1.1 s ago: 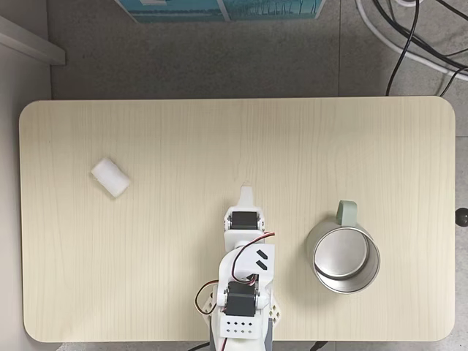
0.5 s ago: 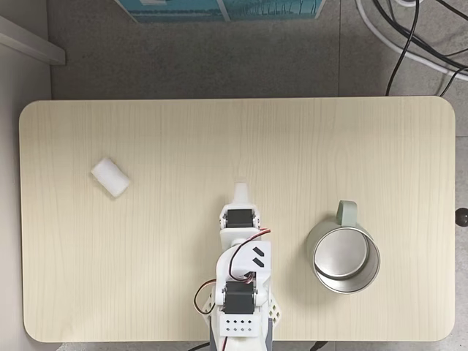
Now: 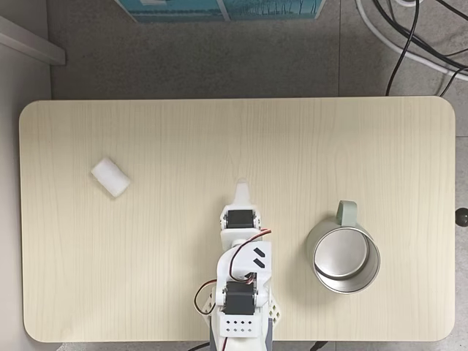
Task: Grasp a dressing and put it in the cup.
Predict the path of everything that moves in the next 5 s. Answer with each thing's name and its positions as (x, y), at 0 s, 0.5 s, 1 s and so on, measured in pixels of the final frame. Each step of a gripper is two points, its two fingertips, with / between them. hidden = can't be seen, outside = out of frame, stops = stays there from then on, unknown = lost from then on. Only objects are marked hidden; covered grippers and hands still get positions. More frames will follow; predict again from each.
white gauze dressing roll: (110, 177) (110, 177) (110, 177) hidden hidden hidden hidden hidden hidden (336, 230) (345, 245)
white robot gripper: (242, 183)/(242, 187) (217, 180)/(203, 186) (171, 175)/(145, 188) (140, 167)/(113, 188) (129, 165)/(106, 187) (120, 172)/(101, 190) (111, 180)/(97, 194) (182, 194)/(168, 208) (273, 210)/(259, 224) (348, 226)/(333, 239) (358, 245)/(341, 256)

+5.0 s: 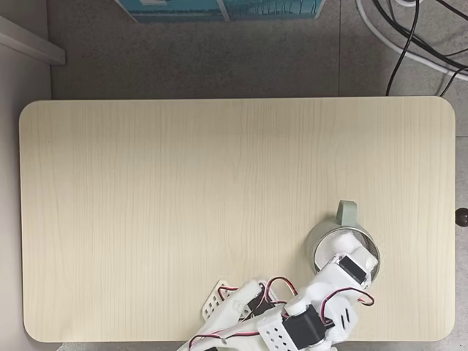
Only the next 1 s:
white gauze dressing roll: (345, 245) (337, 254) (339, 253)
white robot gripper: (358, 245)/(341, 256) (349, 254)/(333, 264) (368, 248)/(334, 265)

